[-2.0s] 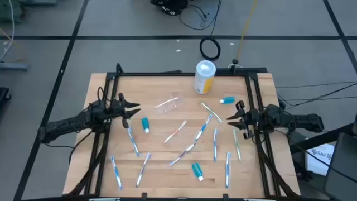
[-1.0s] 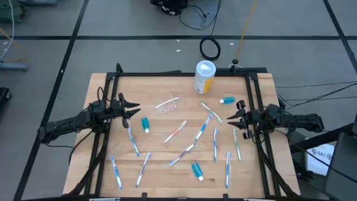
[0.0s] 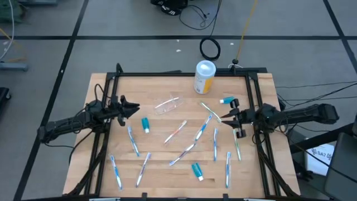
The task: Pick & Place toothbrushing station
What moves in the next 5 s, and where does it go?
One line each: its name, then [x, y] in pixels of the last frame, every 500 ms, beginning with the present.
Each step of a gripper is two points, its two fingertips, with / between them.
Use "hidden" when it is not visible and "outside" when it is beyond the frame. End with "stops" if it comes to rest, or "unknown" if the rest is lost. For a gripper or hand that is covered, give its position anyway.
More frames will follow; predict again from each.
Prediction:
blue and white toothbrush: [133, 141] [133, 141] [133, 141] [133, 141] [133, 141] [133, 141] hidden hidden [137, 125] [144, 107] [153, 97]
robot's left gripper: [140, 105]/[140, 109] [143, 105]/[143, 109] [138, 118]/[141, 121] [130, 128]/[134, 130] [127, 134]/[131, 135] [125, 136]/[130, 136] [128, 135]/[130, 135] [130, 134]/[130, 134] [135, 122]/[136, 122] [145, 101]/[145, 101] [157, 84]/[157, 84]
robot's right gripper: [220, 122]/[220, 119] [212, 123]/[211, 120] [211, 124]/[211, 121] [211, 124]/[211, 121] [211, 118]/[211, 115] [212, 107]/[212, 104] stops

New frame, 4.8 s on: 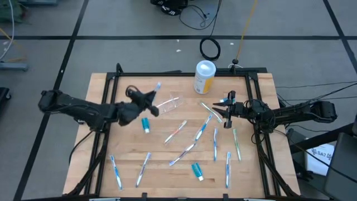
blue and white toothbrush: [152, 97] [155, 96] [159, 96] stops
robot's left gripper: [156, 91]/[156, 91] [162, 84]/[162, 84] [161, 89]/[161, 89] [162, 91]/[163, 91] [162, 91]/[164, 92] [160, 91]/[166, 94] [164, 101]/[167, 105] [158, 124]/[161, 129] [148, 132]/[152, 136] [145, 131]/[149, 134] [144, 133]/[149, 134]
robot's right gripper: [212, 107]/[213, 104] [212, 108]/[212, 105] [212, 108]/[212, 105] [212, 108]/[212, 105] [212, 108]/[212, 105] [212, 108]/[212, 105] [211, 108]/[212, 105] [211, 108]/[212, 105] [212, 106]/[212, 104] [216, 94]/[218, 91] [216, 90]/[219, 87]

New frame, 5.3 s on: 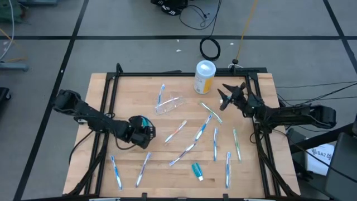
teal toothpaste tube with white cap: [146, 125] [145, 124] [144, 123] [145, 122] [144, 120] [143, 120] [143, 120] [152, 125] [170, 133] [178, 135] [177, 142]
robot's left gripper: [145, 130]/[150, 130] [144, 130]/[149, 130] [141, 131]/[147, 131] [146, 127]/[151, 126] [145, 126]/[150, 124] [138, 129]/[143, 127] [140, 124]/[143, 123] [147, 130]/[150, 130] [167, 138]/[169, 139] [174, 142]/[175, 143] [172, 148]/[173, 149]
robot's right gripper: [217, 89]/[222, 84] [219, 86]/[224, 82] [219, 86]/[224, 83] [219, 88]/[223, 84] [219, 88]/[223, 84] [219, 88]/[223, 84] [219, 88]/[223, 84] [218, 89]/[222, 85] [212, 116]/[211, 110] [198, 135]/[196, 129] [187, 134]/[185, 128]

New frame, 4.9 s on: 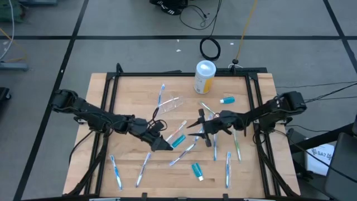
teal toothpaste tube with white cap: [177, 142] [177, 141] [177, 140] [179, 139] [180, 138] [181, 138] [182, 137] [181, 135] [181, 133] [181, 129] [182, 119]
robot's left gripper: [173, 148]/[173, 149] [172, 146]/[173, 148] [172, 147]/[172, 149] [173, 144]/[174, 145] [174, 144]/[174, 145] [174, 142]/[175, 143] [175, 141]/[176, 142] [176, 140]/[176, 141] [176, 135]/[176, 138] [175, 128]/[176, 131] [176, 114]/[178, 122]
robot's right gripper: [187, 134]/[186, 128] [188, 138]/[186, 132] [187, 140]/[184, 132] [186, 140]/[183, 132] [186, 139]/[183, 132] [185, 138]/[183, 133] [185, 138]/[184, 134] [185, 138]/[184, 134] [185, 137]/[183, 133] [184, 130]/[183, 127] [184, 121]/[184, 118]

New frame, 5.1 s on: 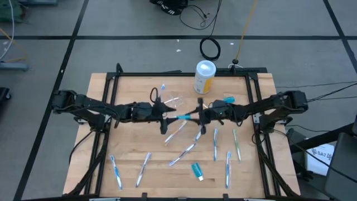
teal toothpaste tube with white cap: [182, 117] [200, 100] [192, 107] [186, 111] [185, 113] [183, 112] [179, 108] [174, 103] [167, 99] hidden hidden
robot's left gripper: [176, 110]/[179, 118] [174, 99]/[178, 108] [179, 102]/[181, 112] [181, 110]/[181, 120] [181, 111]/[180, 121] [181, 111]/[181, 116] [180, 108]/[180, 113] [171, 99]/[173, 102] [167, 97]/[169, 100] [164, 95]/[167, 98] [163, 95]/[165, 98]
robot's right gripper: [186, 117]/[185, 113] [203, 102]/[204, 98] [196, 109]/[195, 105] [189, 114]/[187, 111] [188, 114]/[187, 110] [187, 114]/[186, 110] [186, 113]/[185, 107] [188, 107]/[187, 101] stops

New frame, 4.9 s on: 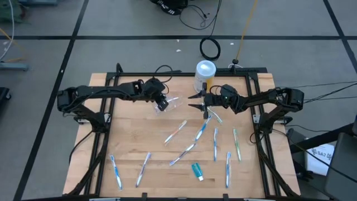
robot's left gripper: [163, 95]/[166, 97] [163, 96]/[165, 99] [161, 98]/[163, 101] [163, 102]/[165, 104] [162, 100]/[164, 103] [162, 99]/[164, 102] [161, 97]/[163, 100] [160, 95]/[164, 100] [161, 94]/[165, 99] [163, 99]/[167, 104] [173, 126]/[176, 132]

